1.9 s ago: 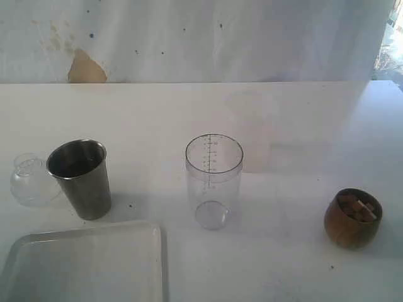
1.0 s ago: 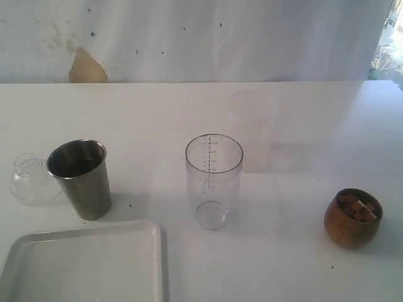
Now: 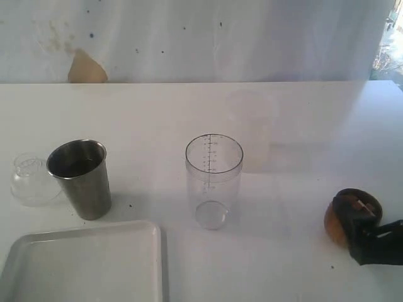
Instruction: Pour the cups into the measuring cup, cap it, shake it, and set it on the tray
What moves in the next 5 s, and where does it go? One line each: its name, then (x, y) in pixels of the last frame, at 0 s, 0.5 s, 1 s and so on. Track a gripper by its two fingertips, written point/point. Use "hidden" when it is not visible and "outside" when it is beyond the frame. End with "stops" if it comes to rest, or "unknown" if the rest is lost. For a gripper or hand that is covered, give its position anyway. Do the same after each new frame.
brown wooden cup: (353, 218) (353, 218) (353, 218) (349, 215) (345, 212) (341, 205) (333, 180) (310, 134) (287, 82) (263, 75) (252, 83)
brown cubes and gold coins: (357, 209) (357, 209) (357, 209) (353, 205) (349, 200) (345, 192) (340, 168) (314, 121) (285, 70) (255, 63) (242, 72)
right gripper: (334, 200)/(378, 204) (327, 212)/(369, 203) (317, 224)/(358, 208) (315, 221)/(354, 206) (312, 217)/(350, 203) (308, 210)/(345, 196) (298, 187)/(337, 173) (275, 147)/(314, 133) (256, 105)/(293, 90) (236, 106)/(273, 79) (229, 116)/(265, 80)

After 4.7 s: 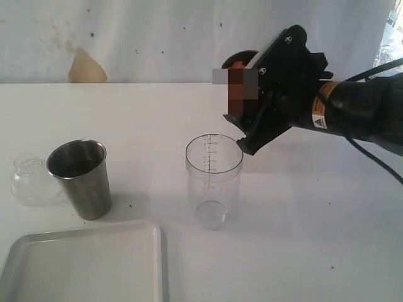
brown wooden cup: (251, 83) (253, 84) (255, 84) (256, 85) (255, 87) (251, 96) (246, 102) (246, 108) (239, 112) (235, 113) (231, 109)
brown cubes and gold coins: (242, 69) (242, 73) (242, 77) (242, 80) (240, 86) (234, 98) (228, 107) (227, 113) (224, 123) (222, 128) (220, 125)
right gripper: (225, 116)/(264, 82) (231, 115)/(266, 78) (238, 114)/(267, 75) (243, 115)/(268, 71) (247, 119)/(266, 70) (251, 128)/(261, 69) (252, 134)/(258, 73) (253, 139)/(252, 77) (253, 140)/(241, 83) (254, 137)/(233, 84) (253, 129)/(228, 80)

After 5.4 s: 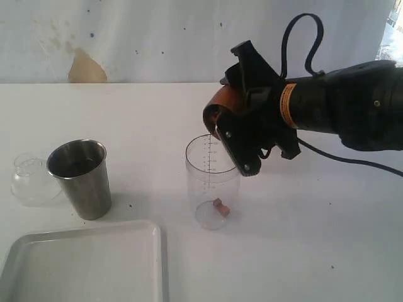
brown wooden cup: (227, 111) (227, 113) (226, 111) (226, 105) (221, 107) (222, 108) (223, 108) (219, 109) (214, 109) (188, 106) (162, 103)
brown cubes and gold coins: (219, 126) (215, 207) (213, 208) (213, 202) (213, 182) (212, 207) stops
right gripper: (253, 127)/(221, 81) (254, 126)/(217, 84) (255, 121)/(214, 82) (255, 112)/(211, 77) (251, 110)/(203, 81) (252, 111)/(204, 81) (252, 110)/(203, 81) (249, 109)/(199, 82) (244, 111)/(196, 82) (216, 115)/(174, 75) (189, 120)/(151, 67)

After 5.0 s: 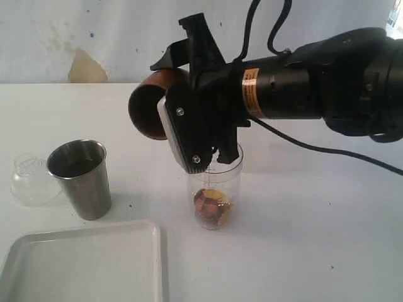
brown wooden cup: (162, 103) (157, 93) (286, 25) (301, 80) (316, 134) (317, 137) (316, 146) stops
right gripper: (189, 120)/(151, 67) (186, 109)/(144, 55) (268, 54)/(297, 31) (280, 102)/(311, 83) (292, 150)/(325, 136) (292, 151)/(325, 139) (291, 148)/(328, 136) (292, 143)/(330, 131) (310, 88)/(330, 81) (343, 33)/(364, 28) (384, 27)/(397, 23)

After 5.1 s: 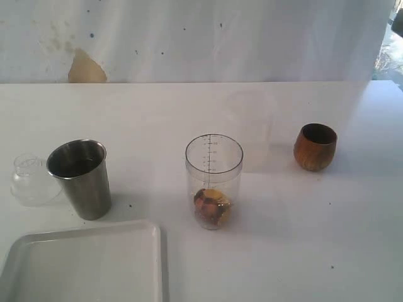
right gripper: (392, 26)/(402, 21) (361, 30)/(385, 18) (389, 5)/(402, 0) outside outside outside outside outside outside outside outside

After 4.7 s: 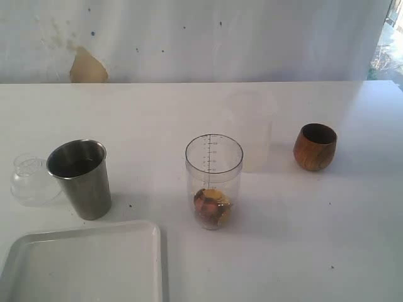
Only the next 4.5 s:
left gripper: outside outside outside outside (67, 206)/(21, 193) (75, 208)/(31, 190) (87, 207)/(44, 183) (92, 192)/(50, 168) (101, 202)/(61, 178) (112, 199)/(71, 176)

